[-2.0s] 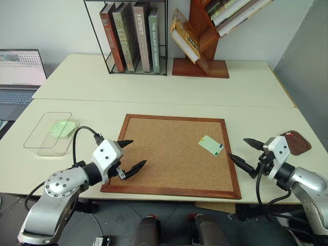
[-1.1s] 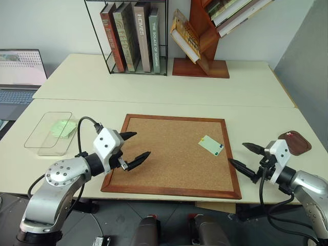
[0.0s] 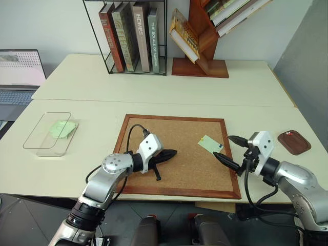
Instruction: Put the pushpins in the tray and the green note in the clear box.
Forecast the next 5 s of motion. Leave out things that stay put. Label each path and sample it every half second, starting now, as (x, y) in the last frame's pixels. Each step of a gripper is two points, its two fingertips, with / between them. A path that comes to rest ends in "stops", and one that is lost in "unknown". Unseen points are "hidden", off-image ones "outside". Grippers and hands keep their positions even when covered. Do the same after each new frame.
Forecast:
right gripper: (228, 137)/(213, 152) (212, 130)/(198, 145) (207, 132)/(194, 144) (203, 135)/(199, 140) (200, 136)/(199, 139) (200, 132)/(199, 134) (239, 130)/(238, 132) (285, 139)/(284, 141) (289, 138)/(287, 141) (293, 137)/(290, 140) (279, 137)/(273, 142)

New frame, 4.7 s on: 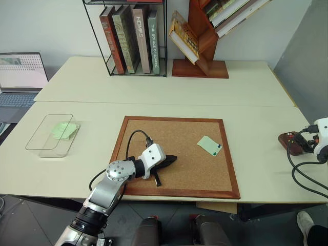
blue pushpin: (219, 146) (219, 146) (219, 146) (219, 146) (219, 149) (218, 145) hidden hidden hidden hidden (301, 148)
right gripper: (297, 135)/(290, 140) (268, 138)/(262, 143) (239, 141)/(234, 145) (219, 144)/(217, 147) (219, 147)/(218, 149) (218, 143)/(217, 145) (256, 140)/(255, 142) (288, 140)/(287, 142) (297, 145)/(295, 147) (284, 138)/(268, 144) (245, 138)/(226, 149)

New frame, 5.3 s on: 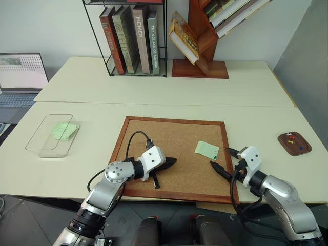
green pushpin: (215, 157) (214, 152) (212, 145) (210, 139) (210, 133) (204, 131) (198, 129) (192, 126) (195, 122) (206, 115) hidden
green paper note: (207, 150) (205, 145) (203, 138) (201, 135) (201, 129) (197, 129) (192, 128) (187, 126) (184, 127) (184, 131) (184, 135)
left gripper: (177, 159)/(177, 160) (177, 159)/(177, 160) (178, 159)/(178, 160) (178, 159)/(178, 160) (162, 132)/(166, 141) (176, 121)/(182, 142) (182, 122)/(186, 137) (185, 123)/(187, 130) (186, 125)/(186, 128) (186, 128)/(186, 131) (186, 133)/(185, 135)
right gripper: (225, 149)/(210, 161) (218, 147)/(209, 155) (213, 142)/(209, 147) (209, 137)/(208, 139) (209, 131)/(208, 133) (203, 129)/(202, 131) (198, 127)/(197, 129) (192, 124)/(191, 126) (194, 121)/(193, 123) (206, 114)/(205, 116) (272, 116)/(271, 118)

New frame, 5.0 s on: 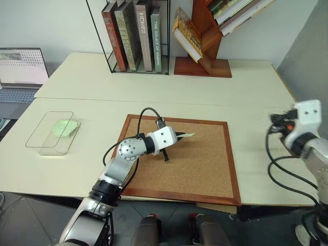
green paper note: (184, 135) (188, 140) (188, 139) (188, 140) (178, 136) (124, 117) (41, 99) hidden hidden (45, 122) (53, 126)
left gripper: (186, 133)/(185, 135) (189, 137)/(189, 139) (188, 136)/(188, 139) (188, 137)/(188, 139) (180, 133)/(180, 135) (131, 114)/(131, 116) (42, 107)/(43, 109) (39, 117)/(40, 119) (35, 125)/(37, 127) (43, 122)/(45, 125) (44, 126)/(48, 129)
right gripper: (272, 116)/(271, 118) (286, 140)/(285, 142) (288, 143)/(286, 145) (294, 138)/(283, 145) (295, 128)/(278, 135) (236, 110)/(219, 124) (185, 120)/(175, 142) (180, 120)/(171, 143) (175, 119)/(167, 142) stops

